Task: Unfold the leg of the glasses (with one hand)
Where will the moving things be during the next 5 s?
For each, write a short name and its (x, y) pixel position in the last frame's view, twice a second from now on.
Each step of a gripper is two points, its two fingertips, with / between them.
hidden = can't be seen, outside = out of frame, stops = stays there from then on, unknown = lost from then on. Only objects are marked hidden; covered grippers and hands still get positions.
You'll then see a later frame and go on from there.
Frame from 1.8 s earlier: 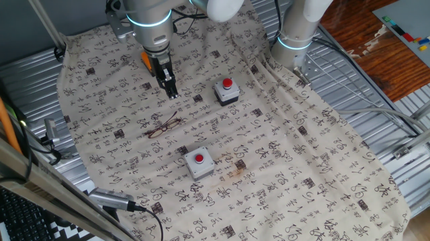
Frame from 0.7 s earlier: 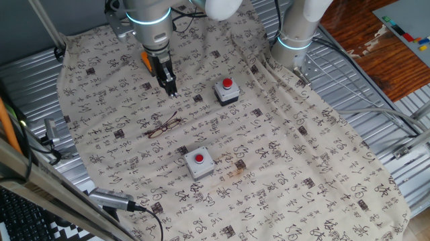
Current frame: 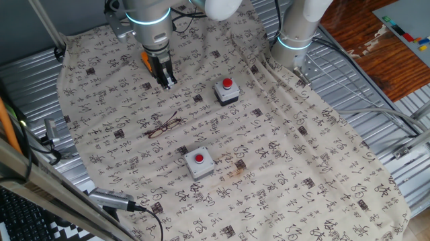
gripper: (168, 91)/(165, 87) (167, 89)/(167, 89) (167, 89)/(167, 89) (168, 89)/(168, 89) (172, 88)/(172, 88) (165, 95)/(165, 95) (160, 101)/(160, 101) (160, 96)/(160, 96) (161, 100)/(161, 100) (167, 109)/(164, 107) (167, 114)/(163, 111)

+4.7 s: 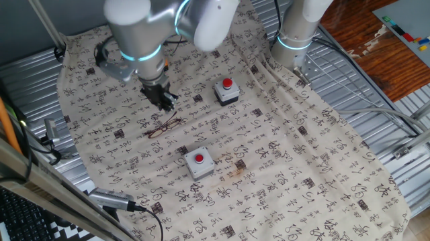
gripper: (167, 113)/(163, 110) (168, 113)/(164, 110) (168, 116)/(163, 113) (170, 120)/(161, 114) (170, 121)/(162, 115) (171, 120)/(162, 114) (172, 121)/(161, 112) (170, 125)/(159, 116) (170, 128)/(161, 121) (167, 124)/(166, 124) (165, 125)/(164, 124)

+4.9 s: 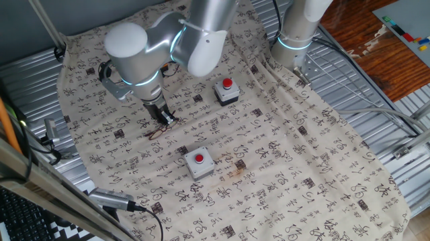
gripper: (165, 125)/(165, 124) (162, 124)/(162, 124) (160, 125)/(160, 125) (158, 124)/(158, 124) (157, 125)/(157, 125) (160, 127)/(154, 122) (161, 121)/(155, 116) (164, 111)/(159, 108) (168, 109)/(168, 109) (167, 113)/(167, 113) (165, 115)/(165, 115)

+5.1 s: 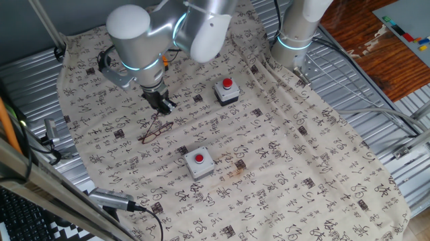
gripper: (165, 114)/(165, 114) (168, 113)/(168, 113) (168, 113)/(168, 113) (169, 113)/(169, 113) (169, 113)/(169, 113) (165, 116)/(165, 116) (162, 117)/(162, 117) (159, 117)/(159, 117) (156, 119)/(156, 119) (154, 120)/(154, 120) (151, 124)/(151, 124)

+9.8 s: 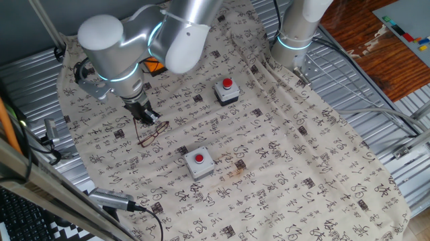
gripper: (150, 125)/(150, 125) (150, 123)/(150, 123) (149, 124)/(149, 124) (147, 126)/(147, 126) (145, 128)/(145, 128) (144, 129)/(144, 129) (145, 128)/(145, 128) (151, 122)/(151, 122) (153, 121)/(153, 121) (157, 127)/(153, 125) (158, 130)/(153, 128)

